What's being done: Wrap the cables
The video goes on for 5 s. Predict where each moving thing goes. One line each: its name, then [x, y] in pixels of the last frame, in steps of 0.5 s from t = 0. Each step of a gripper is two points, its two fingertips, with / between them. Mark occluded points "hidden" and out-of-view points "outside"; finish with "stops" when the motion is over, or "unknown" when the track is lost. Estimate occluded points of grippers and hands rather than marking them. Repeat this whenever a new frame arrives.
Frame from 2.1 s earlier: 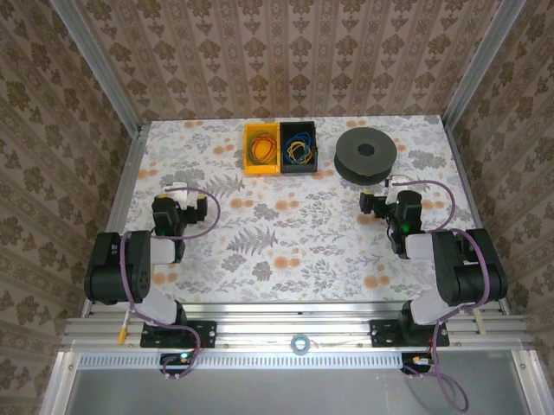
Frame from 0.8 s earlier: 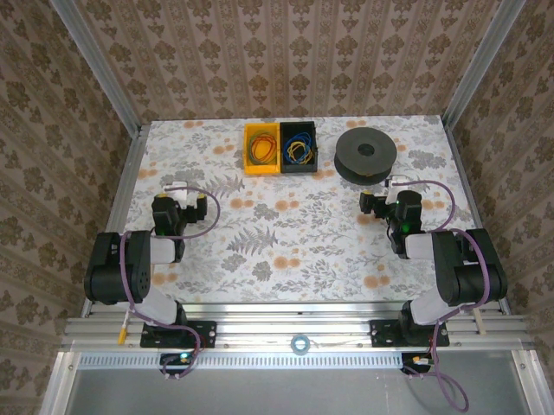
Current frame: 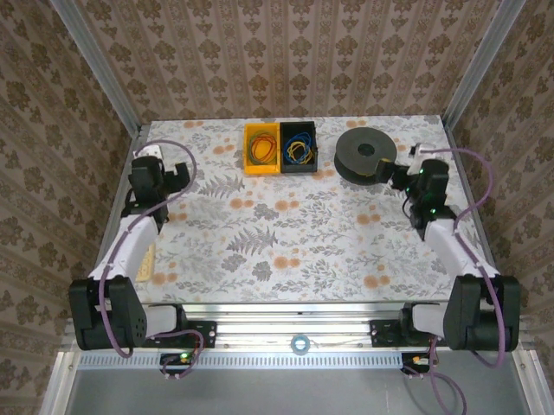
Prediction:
dark grey spool: [365, 156] [364, 155] [362, 154] [359, 152] [358, 149] [359, 161] [316, 208] [279, 230] [272, 229] stops
robot's left gripper: [146, 175]/[178, 168] [170, 198]/[200, 193] [171, 202]/[202, 198] [171, 202]/[202, 198] [171, 202]/[202, 198] [171, 200]/[202, 196] [171, 196]/[202, 192] [173, 199]/[204, 195] [175, 203]/[206, 200] stops
robot's right gripper: [385, 161]/[415, 165] [383, 153]/[393, 169] [383, 149]/[388, 163] [378, 144]/[381, 153] [378, 149]/[378, 150] [388, 151]/[388, 152] [329, 201]/[329, 201] [295, 214]/[295, 215] [292, 216]/[294, 218] [292, 194]/[314, 196] [283, 147]/[311, 142]

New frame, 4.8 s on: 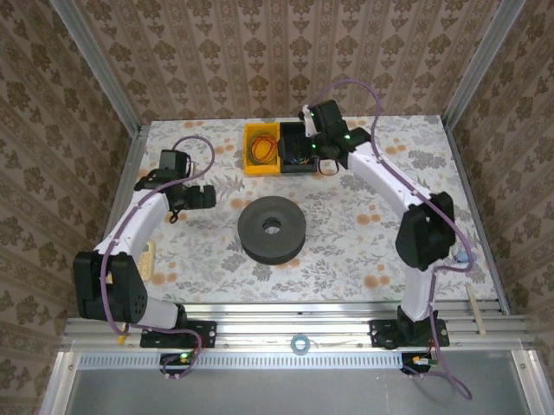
robot's right gripper: [282, 149]/[311, 146] [294, 149]/[318, 143] [300, 144]/[318, 138] [301, 147]/[318, 141] [304, 146]/[319, 141] [306, 145]/[319, 140] [308, 144]/[318, 139] [307, 138]/[317, 134] [296, 145]/[306, 142] [297, 153]/[308, 151] [298, 155]/[310, 154]

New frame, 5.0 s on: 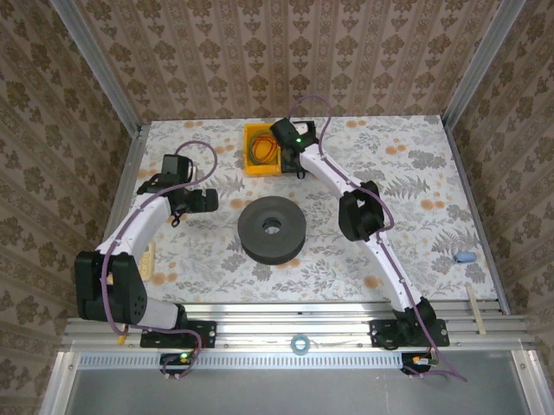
robot's right gripper: [298, 155]/[310, 154] [296, 151]/[307, 151] [296, 151]/[303, 152] [300, 148]/[304, 149] [304, 145]/[305, 145] [300, 135]/[300, 135] [299, 125]/[300, 125] [296, 125]/[306, 126] [296, 147]/[308, 150] [295, 152]/[308, 157] [294, 149]/[306, 154]

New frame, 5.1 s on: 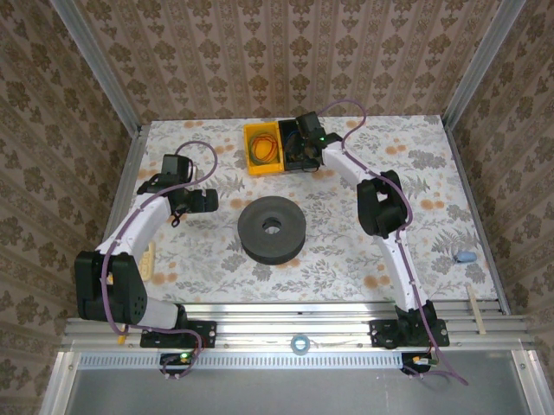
blue cable: [299, 144] [299, 143] [299, 142] [299, 137] [299, 135] [297, 128] [296, 124] [294, 123] [279, 132] [271, 146] [268, 151]
robot's left gripper: [180, 204]/[211, 203] [180, 205]/[211, 203] [180, 205]/[211, 203] [180, 204]/[211, 203] [180, 205]/[211, 203] [180, 205]/[211, 203] [180, 205]/[211, 204] [182, 196]/[213, 195] [209, 143]/[236, 148] [244, 145]/[258, 150] [250, 146]/[253, 147]
robot's right gripper: [292, 146]/[304, 152] [292, 142]/[302, 149] [295, 142]/[302, 147] [300, 144]/[300, 144] [299, 141]/[299, 141] [299, 131]/[300, 131] [300, 126]/[301, 126] [307, 122]/[307, 122] [297, 136]/[297, 136] [288, 150]/[289, 150] [285, 154]/[285, 153]

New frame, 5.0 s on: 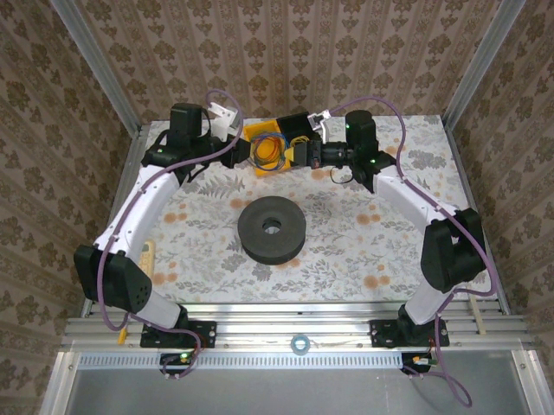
blue cable: [268, 151] [265, 141] [263, 131] [267, 123] [274, 122] [272, 112] [270, 103] [279, 103] [289, 104] [286, 107] [274, 113]
robot's left gripper: [250, 146]/[253, 147] [250, 146]/[251, 146] [241, 124]/[242, 124] [249, 118]/[249, 118] [250, 120]/[251, 120] [247, 110]/[248, 110] [244, 103]/[245, 103] [246, 101]/[246, 101] [247, 102]/[247, 102] [213, 95]/[213, 95] [146, 100]/[147, 100]
robot's right gripper: [285, 154]/[286, 154] [286, 153]/[286, 153] [294, 167]/[304, 168] [292, 158]/[300, 152] [284, 133]/[288, 127] [282, 133]/[285, 127] [282, 131]/[283, 127] [280, 123]/[281, 120] [294, 115]/[294, 114] [346, 126]/[346, 126] [381, 142]/[381, 142]

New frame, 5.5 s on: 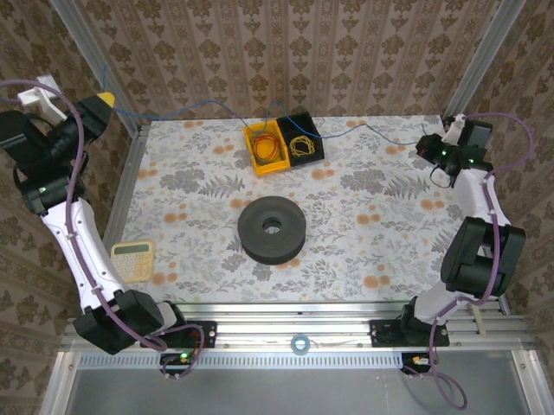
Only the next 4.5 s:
blue cable: [262, 118] [241, 123] [235, 134] [292, 172] [302, 179] [302, 178] [301, 178] [301, 178] [301, 178] [298, 169]
robot's left gripper: [109, 97]/[110, 96] [65, 105]/[65, 105] [32, 114]/[32, 113] outside [24, 112]/[24, 111] [128, 126]/[132, 124] [144, 148]/[174, 139] [157, 173]/[186, 163] [154, 177]/[184, 167] [151, 176]/[182, 167]
robot's right gripper: [420, 142]/[421, 142] [428, 143]/[428, 143] [422, 136]/[422, 137] [427, 134]/[427, 134] [418, 129]/[418, 129] [375, 110]/[376, 116] [340, 125]/[358, 139] [322, 168]/[342, 181] [314, 172]/[324, 180] [315, 158]/[316, 158]

